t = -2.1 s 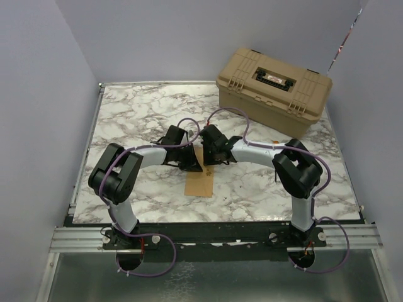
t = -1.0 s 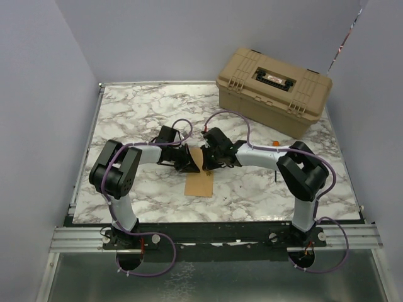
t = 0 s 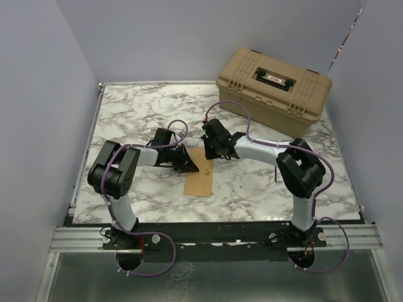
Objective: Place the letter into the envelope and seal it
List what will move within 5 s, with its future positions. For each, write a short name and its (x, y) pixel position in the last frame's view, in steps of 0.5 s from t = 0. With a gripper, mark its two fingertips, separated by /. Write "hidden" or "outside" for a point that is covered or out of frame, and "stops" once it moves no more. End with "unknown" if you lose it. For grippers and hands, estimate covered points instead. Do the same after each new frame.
green and white glue stick: hidden hidden hidden (248, 149) (248, 149) hidden (248, 149) (248, 149) hidden (245, 146) (232, 127)
robot's left gripper: (199, 169)/(199, 169) (195, 162)/(195, 162) (194, 165)/(194, 165) (194, 165)/(194, 165) (193, 165)/(193, 165) (181, 153)/(193, 145) (171, 149)/(188, 141) (170, 150)/(187, 142) (169, 148)/(186, 140) (170, 148)/(187, 140) (183, 122)/(197, 120)
robot's right gripper: (206, 156)/(206, 156) (199, 165)/(200, 165) (200, 172)/(200, 172) (201, 184)/(201, 184) (208, 189)/(208, 189) (221, 159)/(229, 158) (243, 147)/(259, 143) (244, 150)/(255, 144) (245, 155)/(251, 150) (249, 155)/(250, 155) (231, 125)/(231, 124)

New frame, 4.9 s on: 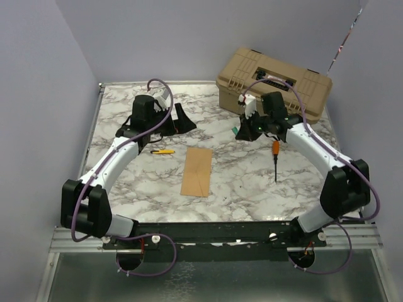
green and white glue stick: (237, 132) (212, 105) (207, 119) (205, 120) (204, 115) (192, 107) (187, 111) (195, 114) (202, 113) (200, 110) (190, 101)
robot's left gripper: (180, 128)/(196, 126) (199, 105)/(209, 110) (205, 110)/(209, 112) (206, 110)/(207, 110) (205, 105)/(206, 105) (193, 97)/(194, 96) (184, 106)/(186, 105) (199, 106)/(200, 107) (206, 106)/(206, 107) (205, 105)/(205, 106) (191, 90)/(192, 90)
robot's right gripper: (238, 136)/(238, 136) (211, 114)/(211, 113) (204, 123)/(203, 122) (203, 125)/(203, 121) (202, 121)/(201, 120) (190, 111)/(191, 111) (185, 117)/(192, 113) (198, 121)/(208, 117) (203, 124)/(203, 122) (197, 123)/(196, 123) (186, 106)/(189, 104)

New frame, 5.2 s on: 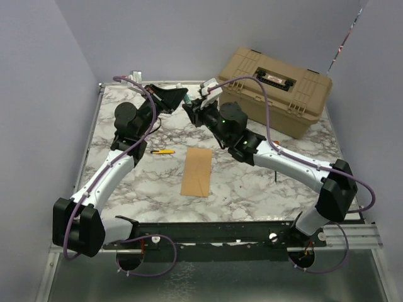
green and white glue stick: (184, 95) (190, 101) (198, 104) (201, 104) (194, 99) (188, 101) (189, 98) (191, 96) (191, 99) (188, 100) (186, 108)
robot's left gripper: (186, 89)/(187, 89) (187, 93)/(189, 92) (199, 98)/(200, 99) (205, 97)/(206, 98) (198, 91)/(199, 91) (187, 96)/(188, 94) (189, 101)/(197, 96) (192, 102)/(201, 98) (197, 103)/(201, 101) (198, 104)/(199, 104) (188, 111)/(190, 111)
robot's right gripper: (186, 103)/(189, 101) (185, 106)/(196, 100) (199, 114)/(209, 106) (197, 118)/(199, 115) (193, 108)/(195, 106) (190, 107)/(193, 105) (198, 104)/(201, 103) (191, 111)/(193, 110) (192, 110)/(194, 109) (192, 120)/(203, 115) (219, 124)/(235, 124)

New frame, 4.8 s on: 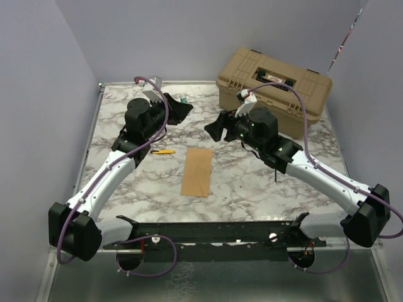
green and white glue stick: (184, 103) (189, 115) (191, 115) (190, 118) (190, 118) (190, 118) (191, 116) (195, 113) (199, 115) (203, 117) (205, 118)
small clear glue cap: hidden hidden hidden hidden (247, 147) (247, 147) hidden (217, 120) (212, 109) stops
robot's left gripper: (189, 106)/(191, 106) (193, 118)/(195, 118) (195, 120)/(197, 120) (195, 122)/(196, 123) (195, 122)/(196, 123) (195, 122)/(196, 123) (194, 121)/(195, 122) (199, 115)/(201, 117) (204, 119)/(206, 120) (207, 121)/(209, 123) (210, 122)/(211, 124)
robot's right gripper: (207, 125)/(221, 122) (239, 138)/(251, 140) (243, 143)/(252, 144) (245, 141)/(253, 141) (246, 141)/(251, 141) (247, 143)/(250, 143) (243, 132)/(246, 132) (218, 117)/(219, 117) (214, 107)/(214, 108) (214, 109)/(214, 109) (212, 110)/(212, 111)

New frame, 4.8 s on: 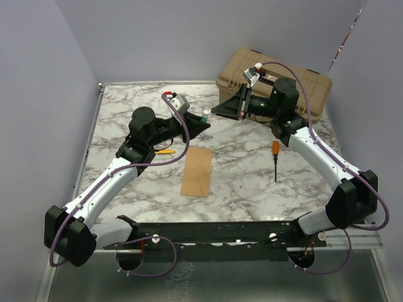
green and white glue stick: (204, 118) (205, 119) (204, 127) (205, 130) (206, 132) (207, 134) (206, 138) (206, 145) (205, 149) hidden hidden
small clear glue cap: (210, 111) (209, 112) (208, 121) (209, 125) (210, 127) (210, 129) (210, 130) hidden hidden hidden hidden
robot's left gripper: (209, 122)/(210, 124) (210, 123)/(211, 125) (208, 130)/(210, 132) (209, 133)/(210, 135) (209, 135)/(210, 137) (209, 137)/(210, 139) (209, 141)/(210, 143) (207, 147)/(208, 149) (204, 156)/(205, 158) (206, 163)/(207, 166) (212, 154)/(213, 156)
robot's right gripper: (212, 111)/(212, 112) (212, 111)/(212, 112) (211, 120)/(212, 120) (211, 123)/(212, 123) (211, 124)/(212, 124) (212, 127)/(213, 127) (211, 131)/(212, 131) (210, 140)/(212, 140) (208, 150)/(209, 150) (210, 159)/(211, 160) (209, 146)/(216, 149)

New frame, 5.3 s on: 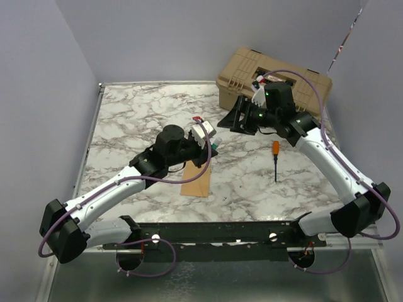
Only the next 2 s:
green and white glue stick: (215, 145) hidden hidden hidden (220, 159)
small clear glue cap: (219, 140) hidden hidden hidden (222, 152)
robot's left gripper: (216, 151)/(218, 152) (225, 141)/(227, 141) (220, 160)/(222, 160) (215, 161)/(225, 161) (197, 125)/(221, 127)
robot's right gripper: (219, 125)/(230, 129) (243, 125)/(257, 131) (248, 130)/(261, 135) (248, 133)/(264, 139) (254, 116)/(276, 122)

